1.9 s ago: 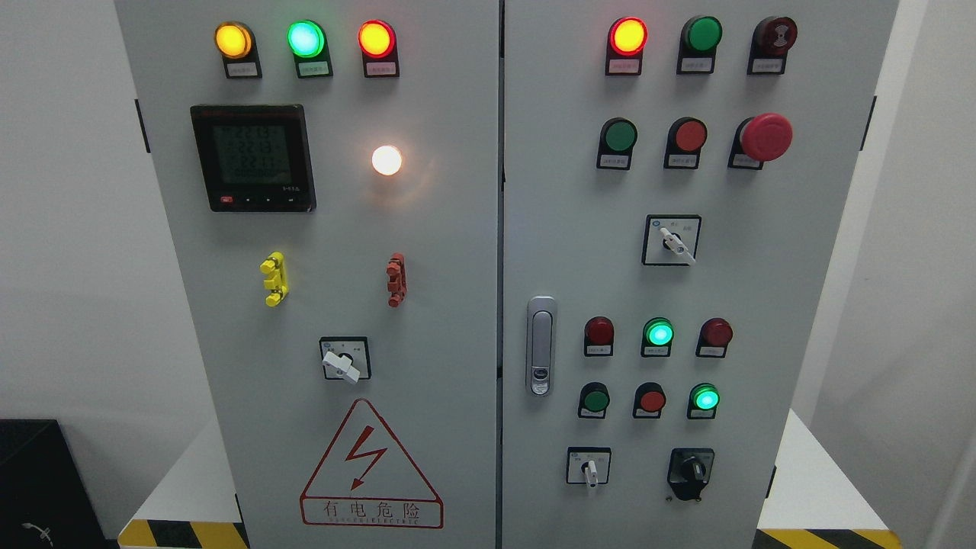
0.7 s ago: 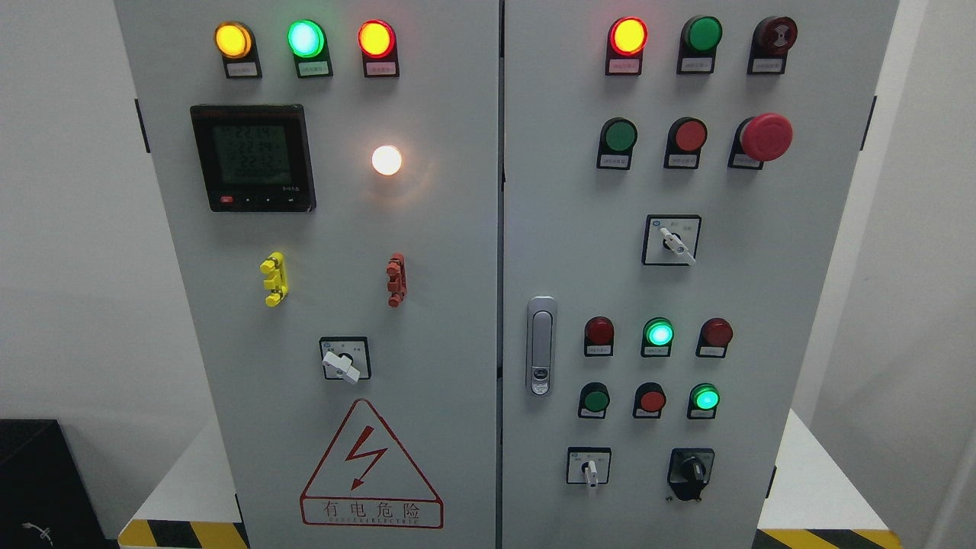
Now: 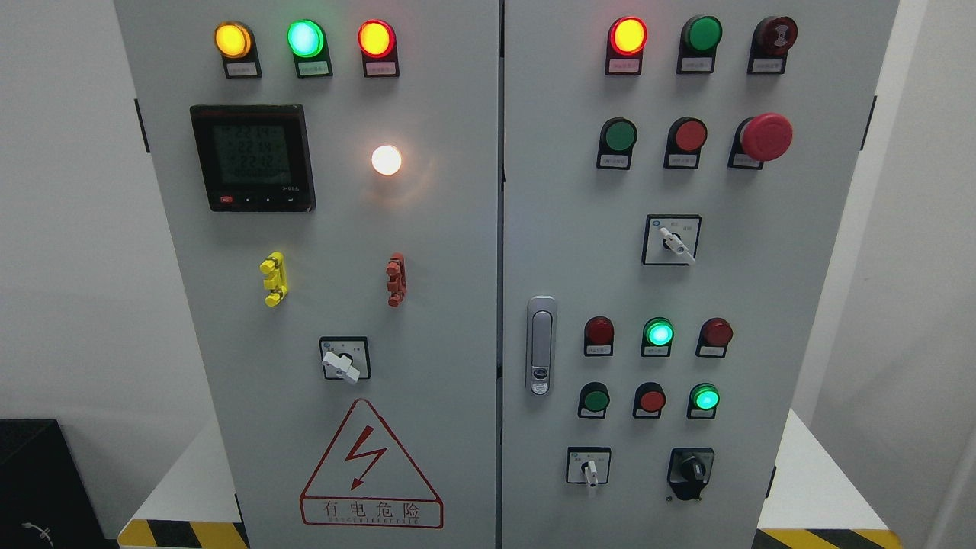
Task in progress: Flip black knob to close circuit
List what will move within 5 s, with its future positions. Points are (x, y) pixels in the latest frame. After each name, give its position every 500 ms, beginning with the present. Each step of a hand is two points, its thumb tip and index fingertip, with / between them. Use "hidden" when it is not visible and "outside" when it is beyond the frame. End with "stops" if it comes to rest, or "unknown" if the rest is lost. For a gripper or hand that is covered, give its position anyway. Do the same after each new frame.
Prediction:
five-fingered robot hand: outside outside outside outside outside outside outside (651, 546)/(698, 547) (659, 527)/(707, 545) (669, 501)/(717, 535) (675, 495)/(724, 528)

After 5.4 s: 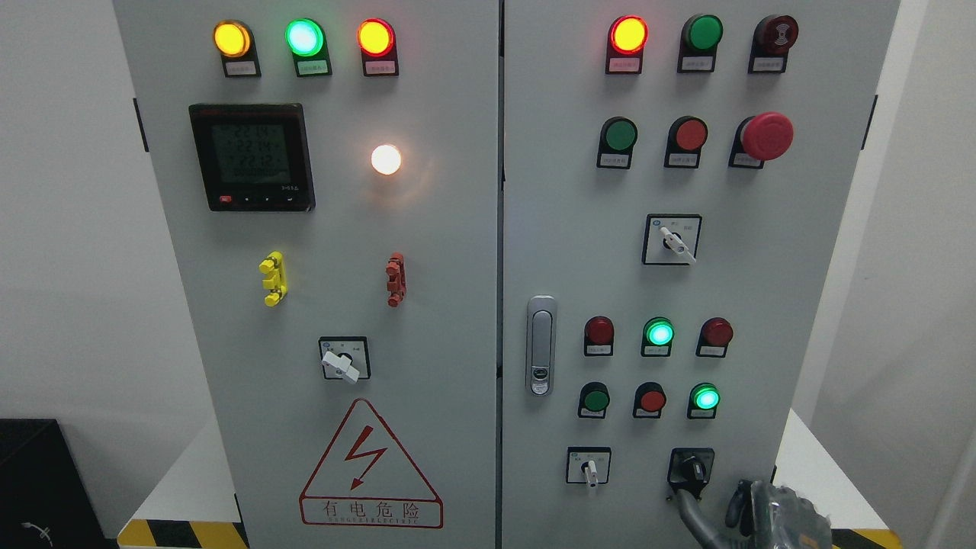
five-fingered robot hand: (680, 491)/(729, 523) (680, 492)/(730, 523) (683, 491)/(734, 523) (687, 490)/(739, 522) (691, 490)/(744, 522) (695, 490)/(748, 521) (697, 490)/(750, 520) (693, 489)/(745, 519) (683, 486)/(732, 517) (675, 490)/(721, 519) (669, 502)/(713, 526)

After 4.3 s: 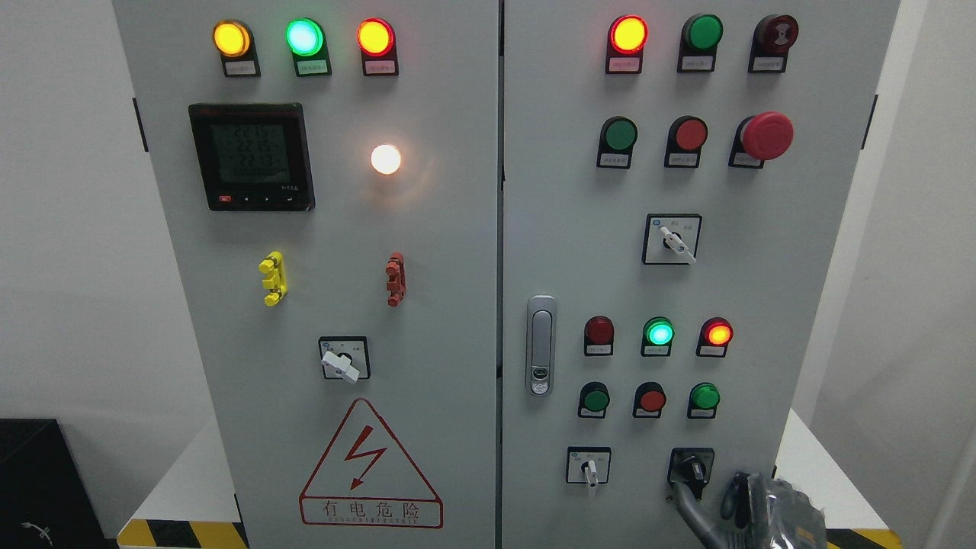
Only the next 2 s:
five-fingered robot hand: (677, 485)/(724, 515) (671, 497)/(716, 523) (666, 509)/(708, 531) (662, 535)/(692, 537) outside

